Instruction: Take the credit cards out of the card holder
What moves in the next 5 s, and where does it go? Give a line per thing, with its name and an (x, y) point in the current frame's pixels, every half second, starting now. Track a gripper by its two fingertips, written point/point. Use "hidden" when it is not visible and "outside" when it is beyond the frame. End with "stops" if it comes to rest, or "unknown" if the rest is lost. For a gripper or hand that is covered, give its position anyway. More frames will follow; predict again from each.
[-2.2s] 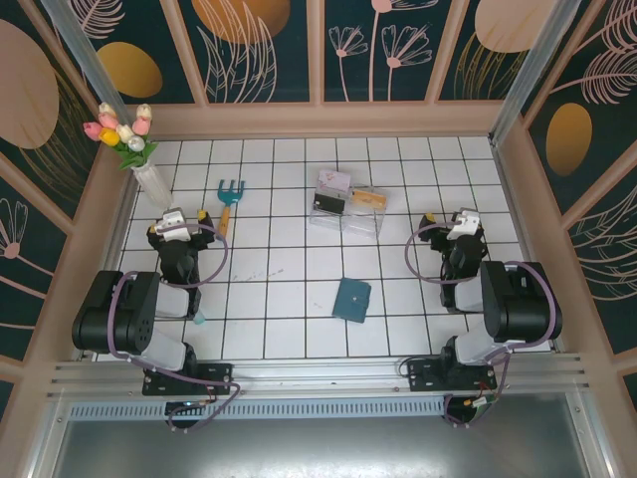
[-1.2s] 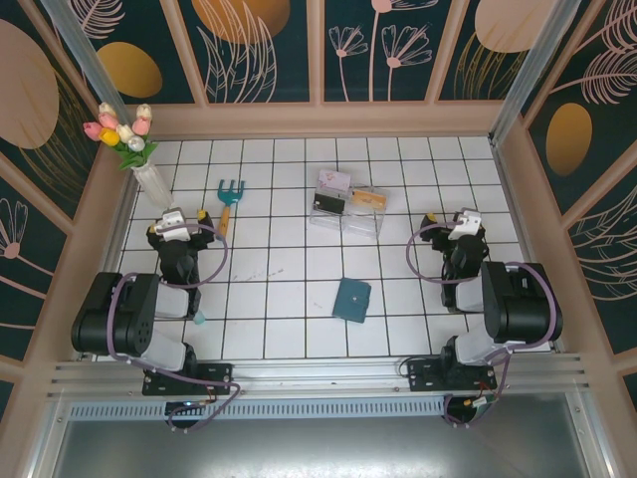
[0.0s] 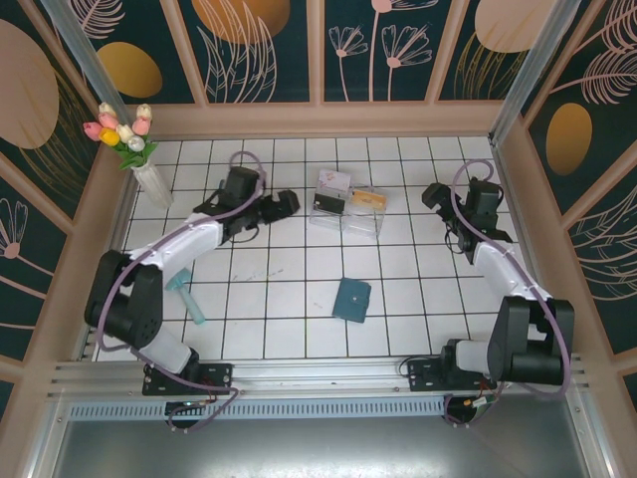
blue card holder: (351, 300) (351, 300) (351, 300) (352, 300) (340, 294) (308, 276) (296, 269) stops
left gripper: (293, 200)/(295, 206) (344, 259)/(344, 264) (344, 278)/(343, 284) (341, 285)/(340, 290) (329, 280)/(328, 285) (299, 265)/(299, 270) (277, 255)/(278, 261) (263, 257)/(264, 262) (268, 265)/(270, 271) (282, 271)/(284, 277) (284, 272)/(287, 278)
right gripper: (428, 195)/(428, 201) (427, 199)/(427, 205) (426, 198)/(426, 204) (422, 198)/(422, 204) (409, 199)/(409, 205) (383, 198)/(383, 204) (335, 222)/(335, 228) (295, 251)/(296, 257) (290, 259)/(291, 263) stops

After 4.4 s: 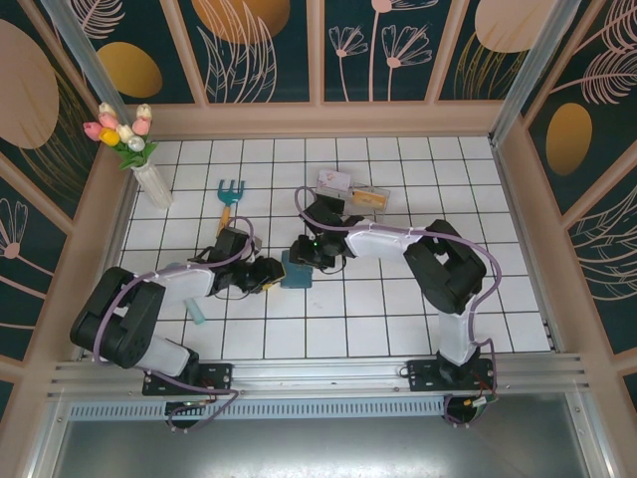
left gripper: (282, 271)/(284, 277) (284, 271)/(286, 277) (286, 272)/(289, 278) (287, 271)/(290, 278) (286, 267)/(288, 273) (290, 266)/(292, 272) (292, 264)/(294, 270) (291, 262)/(293, 268) (290, 262)/(292, 267) (289, 259)/(291, 264) (290, 250)/(291, 255)
right gripper: (293, 258)/(294, 262) (293, 257)/(294, 261) (293, 257)/(294, 261) (297, 256)/(298, 260) (298, 258)/(299, 262) (297, 260)/(298, 264) (300, 259)/(301, 263) (307, 258)/(308, 262) (315, 256)/(316, 261) (321, 255)/(322, 260) (320, 254)/(321, 258)

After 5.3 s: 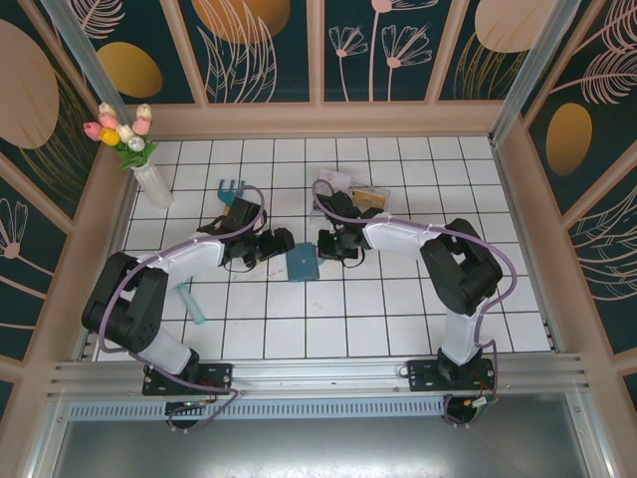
right gripper: (320, 254)/(320, 258) (316, 247)/(317, 251) (312, 241)/(313, 245) stops

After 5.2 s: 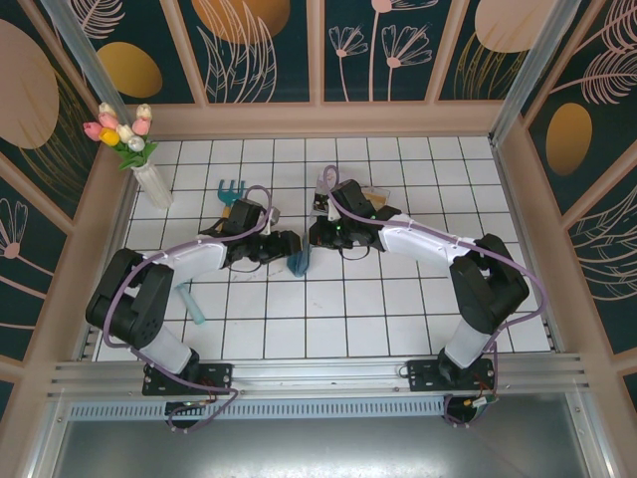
left gripper: (300, 242)/(301, 248) (302, 244)/(303, 250) (303, 244)/(304, 250) (296, 246)/(297, 252) (291, 247)/(292, 253) (284, 246)/(285, 252) (277, 245)/(278, 251) (272, 245)/(273, 251) (276, 249)/(277, 255) (273, 257)/(273, 263) (273, 257)/(273, 263)
right gripper: (310, 239)/(311, 243) (309, 239)/(310, 243) (309, 239)/(310, 243) (314, 241)/(315, 245) (320, 243)/(320, 247) (306, 240)/(307, 244) (292, 238)/(293, 242) (282, 236)/(283, 240) (283, 238)/(284, 242) (292, 245)/(293, 249) (291, 250)/(292, 254)

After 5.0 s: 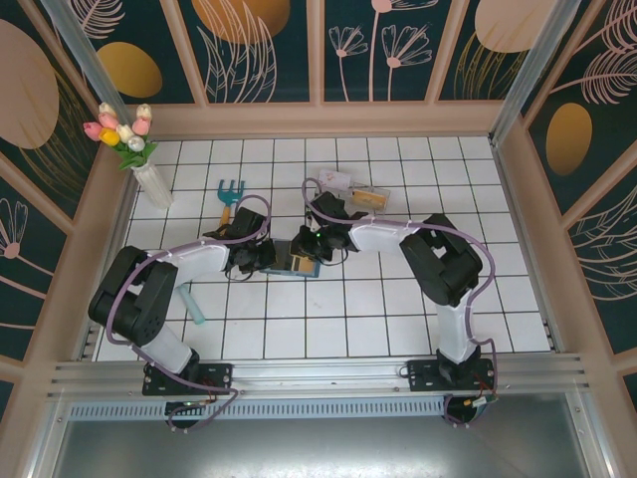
black credit card: (281, 255) (281, 255) (281, 255) (281, 255) (284, 255) (297, 253) (314, 226) (321, 202) (320, 193) (316, 186) (310, 183)
left gripper: (273, 257)/(273, 263) (273, 257)/(273, 263) (273, 257)/(273, 263) (273, 257)/(273, 263) (274, 257)/(274, 263) (276, 252)/(276, 258) (287, 223)/(287, 230) (307, 193)/(304, 201) (318, 179)/(315, 186) (314, 173)/(313, 177) (307, 169)/(306, 174)
right gripper: (291, 250)/(292, 254) (289, 251)/(291, 255) (287, 251)/(288, 255) (286, 252)/(287, 255) (289, 252)/(290, 255) (302, 249)/(303, 252) (319, 224)/(320, 227) (327, 200)/(328, 203) (326, 192)/(327, 195) (323, 187)/(324, 190) (317, 186)/(318, 189)

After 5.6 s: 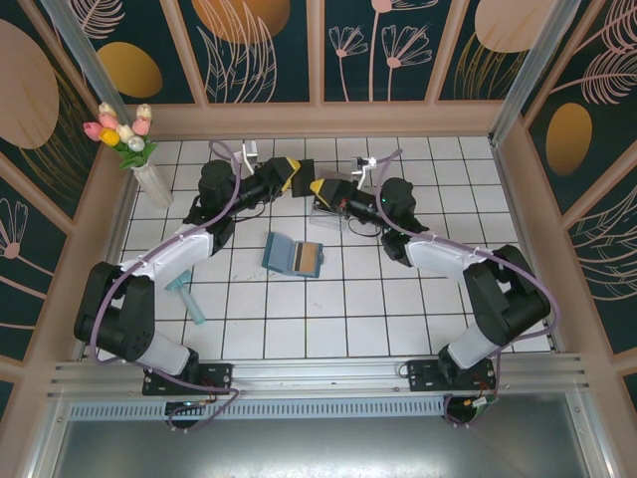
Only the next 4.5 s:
black credit card: (303, 178) (322, 173) (325, 182) (325, 198) (328, 201) stops
left gripper: (300, 164)/(299, 169) (276, 187)/(275, 195) (268, 202)/(268, 209) (268, 206)/(268, 213) (269, 209)/(269, 216) (270, 210)/(270, 217) (271, 211)/(271, 218) (271, 216)/(271, 223) (265, 223)/(265, 230) (262, 228)/(262, 235)
right gripper: (310, 185)/(311, 188) (329, 178)/(330, 181) (333, 184)/(333, 187) (332, 197)/(331, 200) (335, 199)/(333, 202) (335, 199)/(333, 203) (336, 198)/(333, 204) (334, 185)/(332, 191) (305, 224)/(305, 230) (285, 251)/(286, 257)

